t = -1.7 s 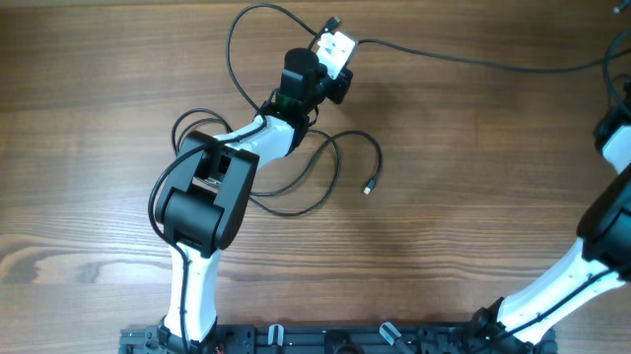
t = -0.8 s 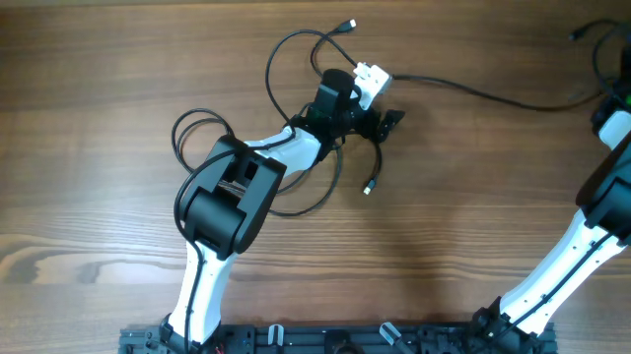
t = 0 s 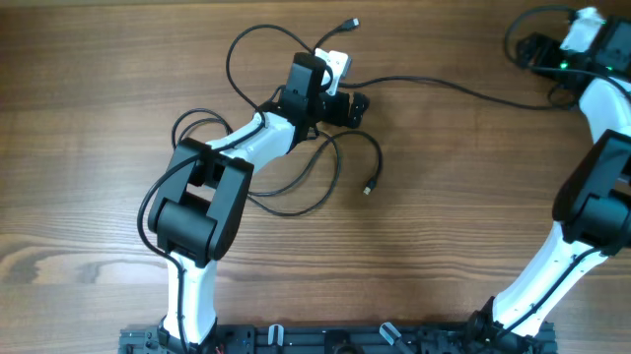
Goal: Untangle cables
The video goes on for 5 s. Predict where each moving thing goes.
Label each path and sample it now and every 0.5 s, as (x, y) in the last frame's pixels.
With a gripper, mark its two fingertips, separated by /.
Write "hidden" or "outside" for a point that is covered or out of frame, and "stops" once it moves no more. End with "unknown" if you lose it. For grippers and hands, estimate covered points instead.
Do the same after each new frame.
black cable with wide plugs: (481, 87) (481, 87) (481, 87) (481, 87) (481, 86) (479, 83) (474, 76) (468, 68) stops
robot's left gripper: (332, 91)/(369, 104) (322, 109)/(359, 120) (321, 105)/(355, 117) (337, 106)/(374, 122) (332, 98)/(370, 113) (330, 88)/(369, 100) (317, 69)/(356, 78) (307, 58)/(345, 65) (307, 63)/(346, 69) (269, 90)/(315, 95) (252, 136)/(293, 141)
robot's right gripper: (515, 47)/(554, 58) (491, 97)/(529, 99) (488, 115)/(527, 118) (493, 120)/(534, 123) (501, 118)/(544, 120) (499, 106)/(542, 108) (471, 81)/(513, 79) (470, 71)/(511, 71) (470, 79)/(513, 78) (465, 104)/(509, 103) (377, 134)/(415, 126)

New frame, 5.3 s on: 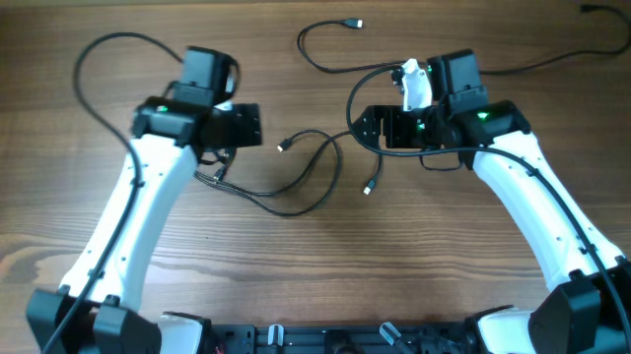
black cable with silver plugs: (254, 169) (254, 169) (254, 169) (254, 169) (255, 163) (256, 156) (288, 116) (313, 101) (332, 92) (345, 95) (354, 97)
robot's left gripper: (212, 131)/(257, 128) (167, 135)/(215, 123) (158, 136)/(209, 121) (151, 138)/(201, 121) (150, 139)/(201, 122) (150, 138)/(201, 122) (158, 137)/(207, 122) (212, 116)/(255, 135) (247, 129)/(271, 165) (281, 126)/(298, 162) (281, 139)/(318, 135)
robot's right gripper: (352, 128)/(392, 129) (327, 140)/(363, 139) (312, 136)/(342, 124) (307, 144)/(333, 130) (306, 151)/(318, 145) (314, 142)/(314, 142) (327, 20)/(327, 20) outside outside outside outside

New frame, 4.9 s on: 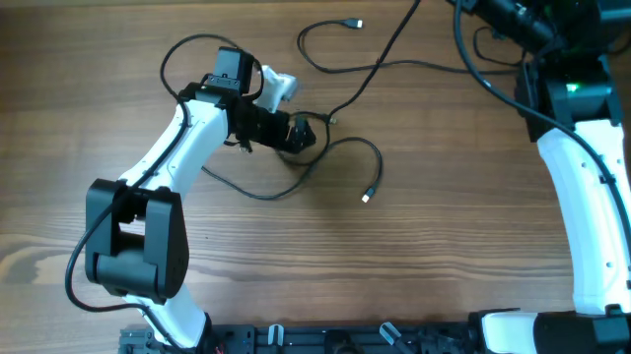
black cable with silver plugs: (353, 96) (359, 98) (358, 99) (357, 102) (359, 103) (362, 103) (363, 100) (353, 82) (390, 63) (428, 72) (443, 82)
robot's left gripper: (280, 132)/(315, 140) (316, 157)/(341, 133) (330, 188)/(346, 148) (330, 169)/(338, 128) (330, 184)/(344, 151) (334, 191)/(351, 157) (314, 179)/(322, 164) (287, 158)/(287, 158) (262, 118)/(262, 118) (267, 111)/(267, 111) (296, 107)/(296, 107)
robot's right gripper: outside outside outside outside outside outside outside outside outside outside/(625, 0) outside

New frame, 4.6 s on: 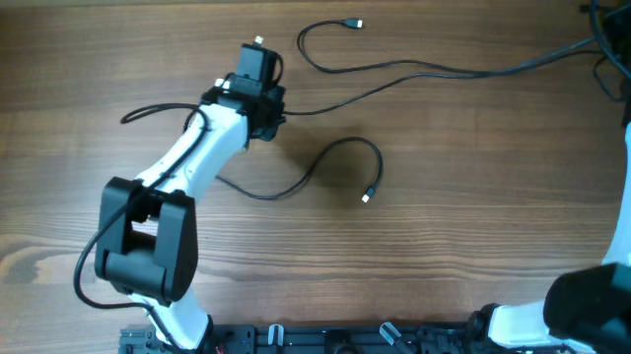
black cable with silver plugs: (434, 75) (445, 84) (457, 93) (468, 102) (477, 122) (493, 128) (488, 146) stops
robot's left gripper: (274, 110)/(274, 109) (296, 108)/(297, 108) (313, 109)/(313, 109) (345, 111)/(345, 111) (343, 124)/(343, 124) (346, 134)/(349, 129) (346, 136)/(350, 130) (342, 135)/(348, 128) (342, 140)/(357, 127) (318, 144)/(335, 135) (234, 150)/(255, 135)
robot's right gripper: (628, 8)/(628, 8) outside outside outside outside outside outside outside outside outside (623, 123)/outside

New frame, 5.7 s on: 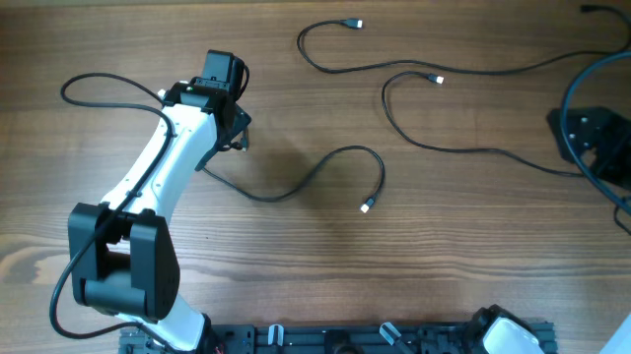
robot's left gripper: (194, 155)/(227, 125) (188, 153)/(221, 124) (183, 153)/(221, 125) (183, 153)/(221, 125) (184, 148)/(222, 120) (184, 149)/(222, 121) (183, 153)/(221, 126) (185, 156)/(218, 135) (216, 160)/(251, 133) (234, 136)/(273, 112) (215, 138)/(252, 115)
robot's right gripper: (550, 113)/(595, 133) (476, 97)/(513, 109) (395, 100)/(434, 110) (366, 138)/(407, 148) (355, 170)/(395, 183) (352, 186)/(376, 194) (364, 187)/(372, 190) (368, 188)/(369, 188) (365, 181)/(366, 181) (364, 179)/(364, 179) (362, 177)/(363, 177)

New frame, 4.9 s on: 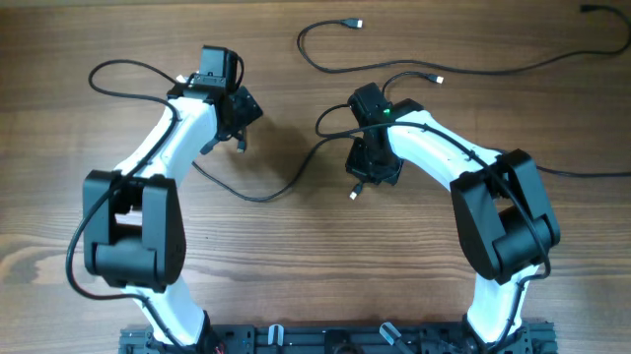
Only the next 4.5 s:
black cable with silver plugs: (271, 164) (271, 163) (271, 162) (269, 165) (267, 167) (273, 169) (293, 163) (358, 170) (427, 188) (463, 198)
robot's left gripper: (211, 138)/(248, 114) (222, 141)/(253, 123) (218, 147)/(246, 133) (221, 143)/(239, 135) (231, 134)/(231, 134) (223, 133)/(223, 133) (184, 127)/(184, 127) (228, 144)/(228, 144) (287, 161)/(287, 161) (303, 197)/(303, 197)
robot's right gripper: (363, 178)/(364, 178) (361, 176)/(364, 177) (360, 173)/(363, 174) (360, 173)/(362, 174) (360, 173)/(362, 174) (383, 171)/(384, 171) (448, 152)/(448, 153) (532, 167)/(533, 168) (602, 194)/(602, 194) outside

